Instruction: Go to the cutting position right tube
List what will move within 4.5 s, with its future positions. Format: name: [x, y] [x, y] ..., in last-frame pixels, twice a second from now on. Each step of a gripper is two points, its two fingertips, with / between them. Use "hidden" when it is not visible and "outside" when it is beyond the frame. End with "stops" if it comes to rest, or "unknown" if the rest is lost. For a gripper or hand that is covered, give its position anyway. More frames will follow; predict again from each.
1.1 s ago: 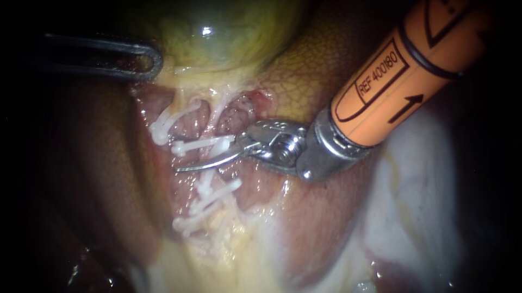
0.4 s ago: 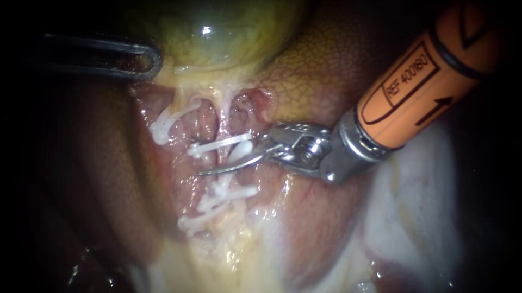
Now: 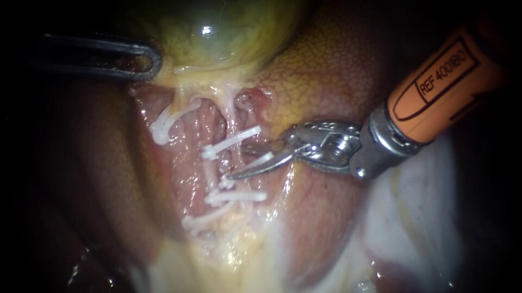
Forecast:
right gripper (scissors): [227, 177]/[232, 150] [231, 174]/[234, 144] [214, 177]/[219, 147] [216, 178]/[222, 150] [220, 178]/[226, 151] [238, 176]/[238, 146] [227, 179]/[230, 150] [217, 186]/[211, 155] [209, 193]/[191, 160] [201, 200]/[171, 165]

